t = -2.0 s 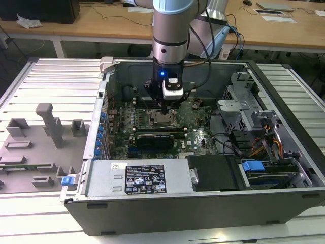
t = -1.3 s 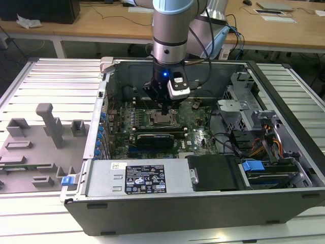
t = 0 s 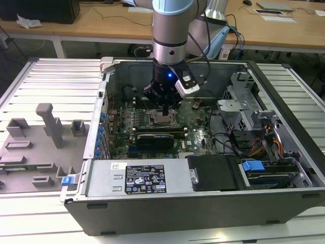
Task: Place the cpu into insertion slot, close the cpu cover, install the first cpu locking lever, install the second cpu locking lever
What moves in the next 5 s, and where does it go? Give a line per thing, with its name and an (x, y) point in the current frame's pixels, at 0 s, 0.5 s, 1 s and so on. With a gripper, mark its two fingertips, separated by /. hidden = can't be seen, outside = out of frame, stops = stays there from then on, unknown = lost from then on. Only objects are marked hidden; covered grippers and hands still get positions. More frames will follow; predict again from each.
gripper: (166, 114)/(166, 114) (165, 115)/(165, 116) (161, 116)/(160, 116) (157, 117)/(157, 117) (155, 118)/(155, 118) (154, 119)/(154, 119) (154, 119)/(154, 119) (154, 119)/(154, 119) (156, 119)/(155, 119) stops

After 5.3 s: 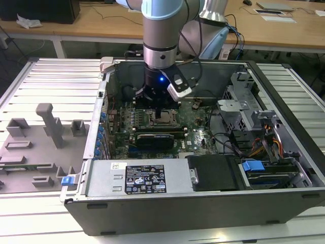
gripper: (159, 117)/(158, 117) (164, 117)/(164, 117) (164, 113)/(164, 114) (164, 112)/(164, 112) (164, 112)/(164, 112) (164, 112)/(164, 112) (164, 111)/(164, 111) (159, 112)/(159, 112) (150, 112)/(150, 112) (146, 111)/(145, 111) (146, 109)/(146, 109)

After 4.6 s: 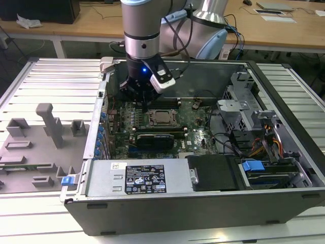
metal CPU locking lever: (145, 103) (145, 103) (145, 103) (147, 103) (156, 105) (160, 105) stops
gripper: (146, 111)/(145, 111) (146, 108)/(146, 108) (144, 107)/(144, 107) (140, 105)/(140, 105) (138, 102)/(138, 102) (138, 101)/(138, 101) (147, 101)/(147, 101) (157, 101)/(156, 101) (162, 101)/(161, 101) stops

